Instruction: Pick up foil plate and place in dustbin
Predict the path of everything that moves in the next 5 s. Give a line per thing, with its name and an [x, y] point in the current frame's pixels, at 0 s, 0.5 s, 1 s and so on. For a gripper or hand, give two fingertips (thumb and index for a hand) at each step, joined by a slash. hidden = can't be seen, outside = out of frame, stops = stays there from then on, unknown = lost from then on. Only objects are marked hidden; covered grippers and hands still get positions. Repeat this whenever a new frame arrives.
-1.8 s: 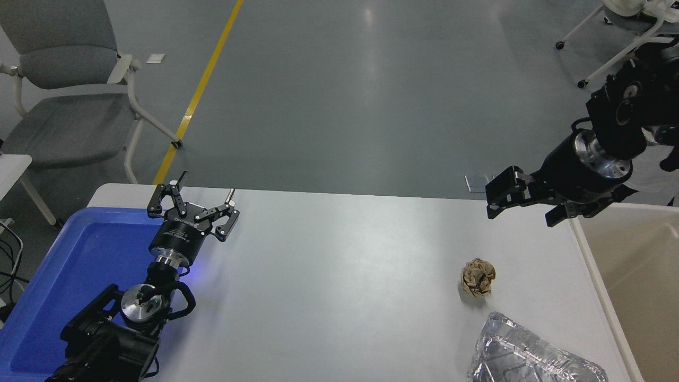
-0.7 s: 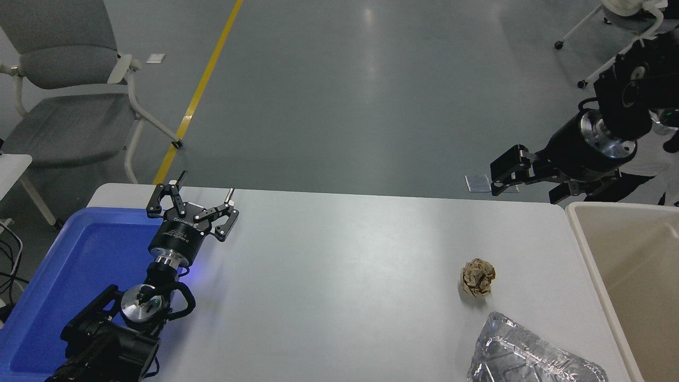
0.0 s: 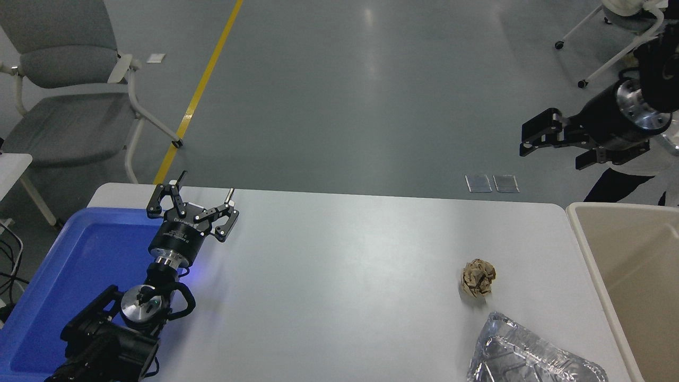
crinkled foil plate: [534, 362] [534, 362] [534, 362] [534, 362] [534, 362] [534, 362] [534, 362] [542, 367] [563, 363] [561, 295] [546, 243]
small foil tray: [671, 134] [666, 119] [662, 125] [661, 125] [662, 115] [651, 95] [622, 79] [626, 90] [663, 121] hidden hidden
white paper cup: hidden hidden hidden [675, 124] [673, 114] [658, 90] [631, 69] [639, 76] [676, 116] hidden hidden
left hand: outside [660, 107]/[658, 117] [656, 105]/[658, 114] [655, 99]/[660, 109] [657, 89]/[661, 99] [642, 70]/[644, 81] [614, 60]/[611, 63] [622, 74]/[612, 71] [660, 98]/[658, 104] outside outside
right hand: outside outside outside outside outside [661, 80]/[649, 98] [640, 60]/[619, 78] [650, 63]/[630, 84] outside outside outside
robot's right gripper: [525, 153]/[577, 164] [590, 160]/[639, 184] [638, 280]/outside [647, 358]/outside [606, 381]/outside outside outside outside outside [616, 309]/[616, 309] [588, 231]/[588, 231]

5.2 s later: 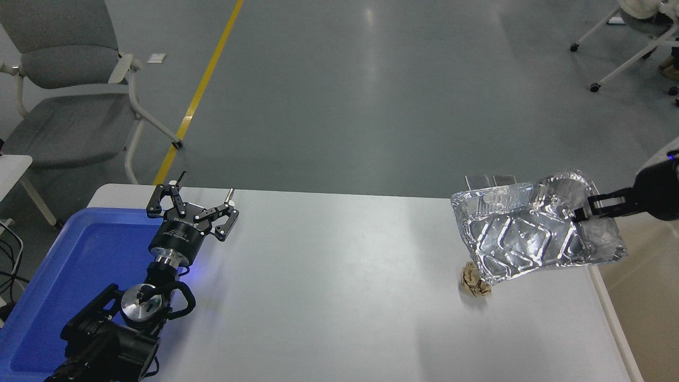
crinkled foil plate: [537, 226] [526, 190] [529, 174] [582, 164] [644, 179] [657, 228] [655, 258] [649, 278] hidden hidden hidden
small foil tray: hidden hidden hidden [671, 111] [656, 101] [635, 77] [628, 63] [640, 71] [649, 91] [631, 78] [609, 56]
white paper cup: hidden hidden hidden hidden [667, 92] [645, 69] [637, 57] [653, 62] [668, 82] [650, 71] [625, 56]
left hand: outside outside outside outside [654, 77]/[659, 86] [630, 59]/[636, 67] [628, 47]/[630, 55] [633, 58]/[633, 59] [646, 83]/[639, 74] [626, 69]/[621, 61] [599, 46]/[596, 39]
robot's right gripper: [580, 212]/[580, 212] [574, 166]/[574, 166] [578, 158]/[578, 158] [636, 156]/[636, 156] outside outside outside outside outside outside [566, 21]/[612, 33]

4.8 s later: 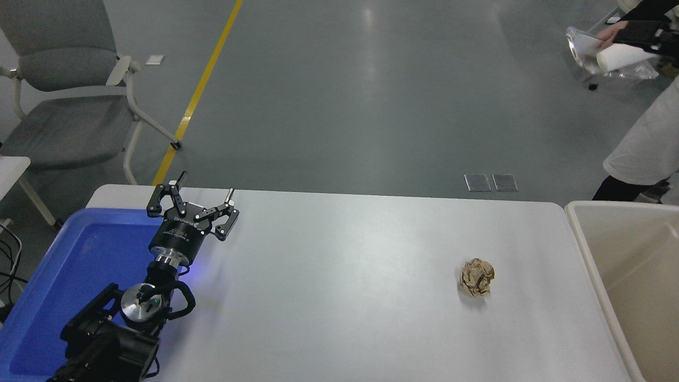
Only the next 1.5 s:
robot's right gripper: [611, 25]/[656, 43] [515, 73]/[562, 78] [494, 170]/[540, 173] unknown

